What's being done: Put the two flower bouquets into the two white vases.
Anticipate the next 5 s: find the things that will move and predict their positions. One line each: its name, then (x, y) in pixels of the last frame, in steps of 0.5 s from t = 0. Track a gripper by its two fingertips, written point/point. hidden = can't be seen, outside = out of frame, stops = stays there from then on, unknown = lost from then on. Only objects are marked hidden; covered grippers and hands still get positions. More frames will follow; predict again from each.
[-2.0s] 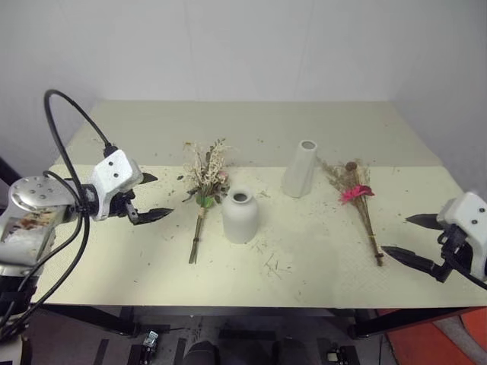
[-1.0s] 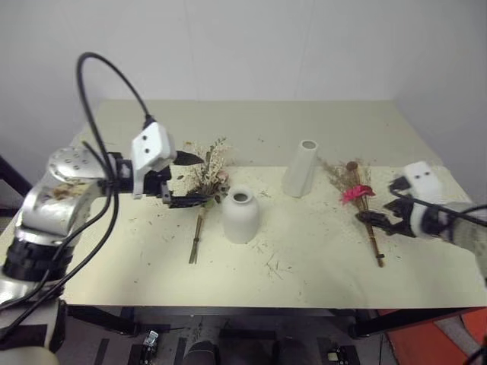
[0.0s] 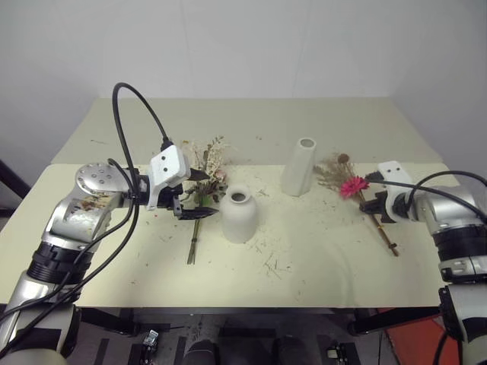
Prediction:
bouquet with bright pink daisy: (358, 192) (395, 49) (370, 35) (359, 33) (349, 44) (339, 52) (326, 66) (317, 80) (309, 93) (295, 107) (299, 108)
left gripper: (210, 177)/(219, 211) (206, 176)/(215, 209) (196, 171)/(206, 206) (192, 172)/(201, 206) (191, 173)/(200, 206) (190, 173)/(200, 206) (190, 173)/(200, 206) (188, 172)/(199, 206) (188, 173)/(199, 207) (188, 173)/(199, 207) (169, 170)/(187, 198)
right gripper: (363, 203)/(359, 208) (391, 71)/(385, 77) (360, 60)/(353, 60) (345, 60)/(338, 59) (337, 71)/(330, 69) (329, 78)/(322, 76) (318, 93)/(311, 91) (313, 105)/(302, 105) (314, 116)/(292, 119) (322, 131)/(293, 137) (339, 158)/(308, 171)

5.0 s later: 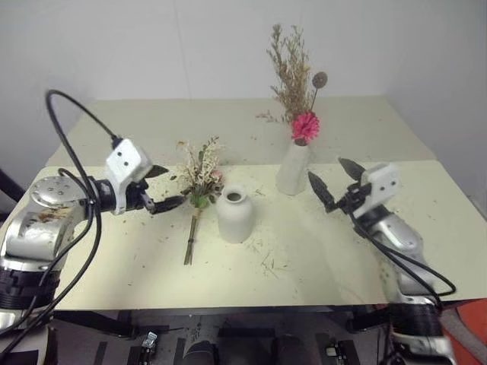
bouquet with bright pink daisy: (299, 108) (302, 109) (308, 109) (308, 108) (306, 108) (313, 109) (305, 110) stops
bouquet with pale pink roses: (199, 192) (202, 192) (206, 191) (207, 185) (208, 178) (181, 42) (209, 44) (230, 62) (231, 77) (235, 95) (224, 119)
left gripper: (169, 170)/(187, 198) (174, 176)/(191, 177) (190, 198)/(200, 207) (201, 200)/(207, 208) (205, 198)/(208, 204) (197, 74)/(202, 75) (229, 81)/(235, 84) (242, 109)/(247, 114) (242, 125)/(248, 132) (243, 140)/(251, 151) (239, 161)/(246, 186)
right gripper: (339, 158)/(308, 171) (358, 138)/(326, 157) (331, 144)/(306, 179) (328, 157)/(306, 195) (330, 163)/(307, 201) (347, 178)/(324, 216) (351, 198)/(327, 233) (354, 198)/(328, 233) (358, 194)/(330, 229) (361, 193)/(333, 228) (361, 199)/(336, 236)

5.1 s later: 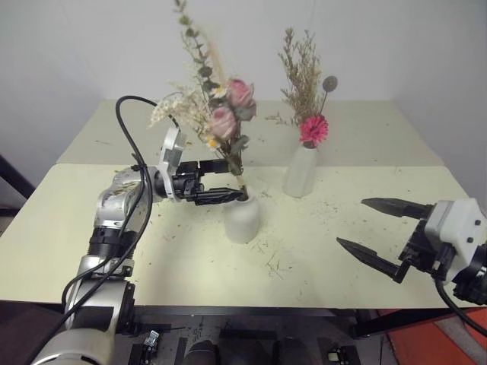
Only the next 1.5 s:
bouquet with pale pink roses: (221, 124) (223, 152) stops
left gripper: (238, 165)/(245, 194) (204, 170)/(212, 200) (165, 166)/(175, 199) (144, 162)/(155, 198)
right gripper: (361, 201)/(336, 238) (364, 201)/(339, 236) (389, 198)/(364, 233) (408, 195)/(382, 231)

